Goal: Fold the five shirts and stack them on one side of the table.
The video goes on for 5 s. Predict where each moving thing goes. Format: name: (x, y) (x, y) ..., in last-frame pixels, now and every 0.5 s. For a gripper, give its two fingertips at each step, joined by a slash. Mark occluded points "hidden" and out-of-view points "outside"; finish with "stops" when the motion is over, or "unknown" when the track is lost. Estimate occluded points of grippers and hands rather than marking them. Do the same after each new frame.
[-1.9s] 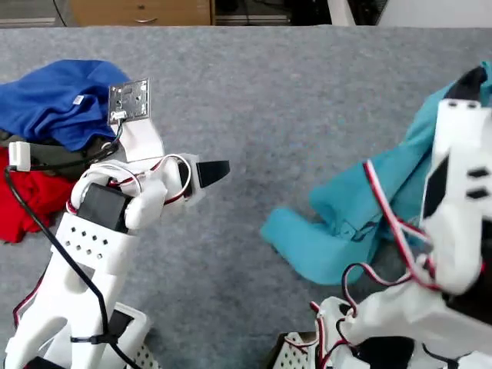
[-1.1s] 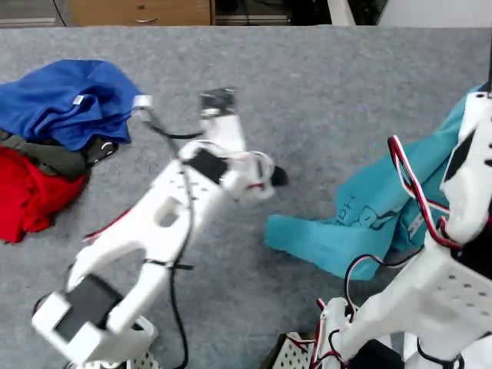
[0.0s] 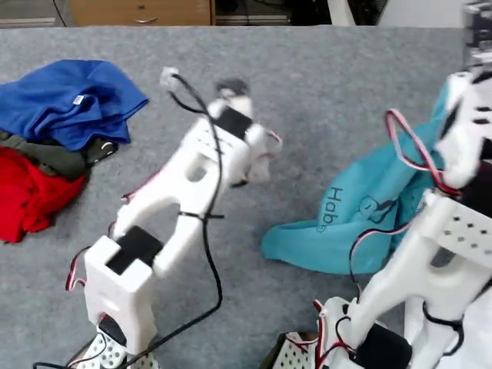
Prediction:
teal printed T-shirt: (392, 202) (391, 202) (384, 199) (309, 165) (256, 155) (266, 165) (272, 170) (276, 175) (270, 177) stops
left gripper: (247, 183)/(232, 186) (296, 226)/(274, 228) (294, 240)/(288, 239) (196, 163)/(190, 164) (153, 165)/(147, 164) (200, 212)/(191, 205) (221, 218)/(207, 203) (236, 211)/(216, 195) (231, 153)/(199, 161) (228, 138)/(201, 152) (224, 141)/(212, 147)
right gripper: (460, 88)/(467, 90) (464, 97)/(470, 99) (464, 97)/(470, 99) (393, 80)/(399, 82) (352, 85)/(358, 87) (355, 95)/(360, 97) (368, 99)/(373, 101) (379, 101)/(384, 104) stops

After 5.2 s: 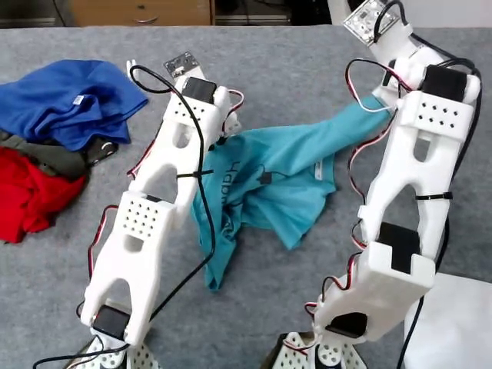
teal printed T-shirt: (268, 178) (260, 177) (248, 180) (249, 181) (252, 182) (253, 164) (254, 135) (259, 111) (262, 151) (263, 229) (277, 212)
left gripper: (222, 143)/(217, 145) (189, 140)/(181, 144) (174, 123)/(155, 142) (183, 110)/(159, 133) (187, 127)/(174, 137) (182, 106)/(175, 108) (173, 58)/(167, 60) (141, 17)/(133, 19) (91, 47)/(80, 51) (49, 120)/(34, 127) (75, 134)/(61, 140)
right gripper: (381, 101)/(387, 104) (373, 105)/(378, 108) (347, 125)/(354, 128) (355, 127)/(361, 129) (361, 126)/(367, 128) (369, 102)/(376, 104) (384, 62)/(392, 62) (413, 20)/(423, 20) (449, 64)/(457, 69) (479, 167)/(482, 179) (467, 94)/(477, 99)

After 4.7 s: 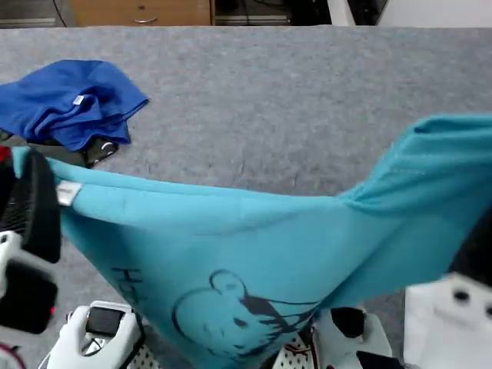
teal printed T-shirt: (263, 260) (286, 180) (254, 168) (248, 130) (246, 137) (244, 144) (243, 151) (244, 165) (246, 180) (248, 194) (248, 194)
left gripper: (32, 149)/(15, 158) (104, 125)/(91, 128) (112, 65)/(104, 68) (90, 11)/(81, 13) (105, 21)/(96, 23) (119, 31)/(111, 33) (134, 42)/(126, 43) (133, 84)/(125, 86) (133, 127)/(124, 129) (132, 170)/(123, 172) (162, 187)/(142, 191)
right gripper: (490, 208)/(490, 223) (451, 18)/(468, 16) (364, 38)/(375, 37) (381, 0)/(396, 0) (367, 18)/(380, 18) (353, 35)/(364, 35) (339, 53)/(347, 53) (331, 120)/(339, 121) (323, 186)/(331, 188) (315, 253)/(322, 256) (309, 238)/(316, 241)

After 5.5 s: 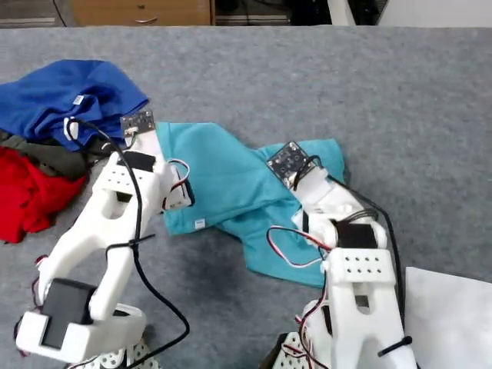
teal printed T-shirt: (248, 194) (248, 195) (248, 196) (248, 196) (247, 195) (246, 195) (246, 195) (245, 194) (245, 194) (244, 189) (242, 177)
left gripper: (192, 204)/(161, 211) (183, 209)/(161, 215) (174, 215)/(161, 219) (192, 214)/(160, 218) (166, 219)/(158, 222) (167, 218)/(153, 222) (168, 217)/(148, 222) (167, 216)/(144, 222) (160, 216)/(144, 220) (155, 181)/(145, 184) (153, 94)/(146, 97)
right gripper: (303, 224)/(309, 227) (303, 224)/(309, 227) (303, 224)/(309, 228) (303, 225)/(309, 228) (303, 225)/(309, 228) (303, 225)/(309, 228) (303, 225)/(309, 228) (303, 225)/(309, 228) (303, 226)/(309, 229) (312, 194)/(319, 195) (333, 112)/(343, 110)

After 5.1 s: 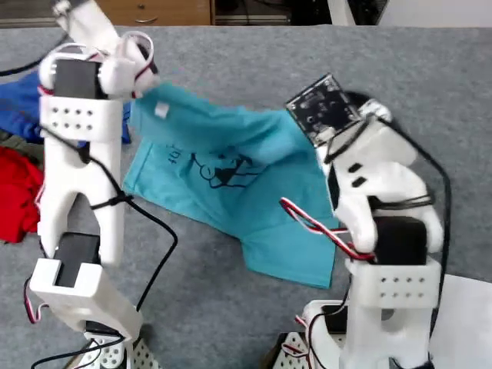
teal printed T-shirt: (241, 175) (256, 177) (272, 183) (276, 194) (255, 156) (250, 162) (252, 190) (254, 203) stops
left gripper: (153, 76)/(146, 79) (106, 73)/(97, 77) (55, 78)/(45, 82) (71, 103)/(62, 106) (94, 63)/(86, 65) (113, 84)/(105, 86) (134, 144)/(127, 147) (143, 187)/(136, 190) (143, 210)/(135, 212) (142, 233)/(135, 235) (139, 223)/(126, 227)
right gripper: (337, 96)/(347, 93) (404, 111)/(411, 114) (475, 135)/(478, 144) (439, 49)/(452, 47) (356, 14)/(367, 12) (331, 53)/(340, 50) (327, 138)/(335, 137) (330, 196)/(337, 197) (334, 223)/(342, 222) (339, 249)/(347, 247) (330, 253)/(364, 214)

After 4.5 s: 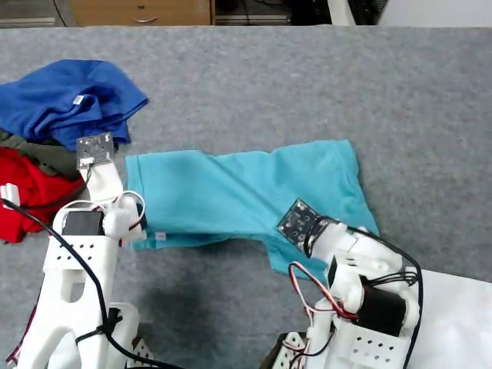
left gripper: (142, 233)/(135, 235) (139, 223)/(126, 227) (156, 169)/(131, 177) (139, 179)/(126, 182) (131, 168)/(122, 170) (132, 170)/(117, 173) (135, 216)/(118, 221) (135, 241)/(118, 248) (135, 241)/(118, 248) (133, 240)/(116, 246) (128, 235)/(110, 242)
right gripper: (339, 249)/(347, 247) (330, 253)/(364, 214) (329, 181)/(361, 163) (324, 163)/(348, 155) (336, 151)/(350, 148) (328, 163)/(351, 154) (312, 200)/(340, 189) (306, 231)/(334, 222) (306, 244)/(328, 238) (308, 257)/(321, 255) (312, 256)/(322, 254)

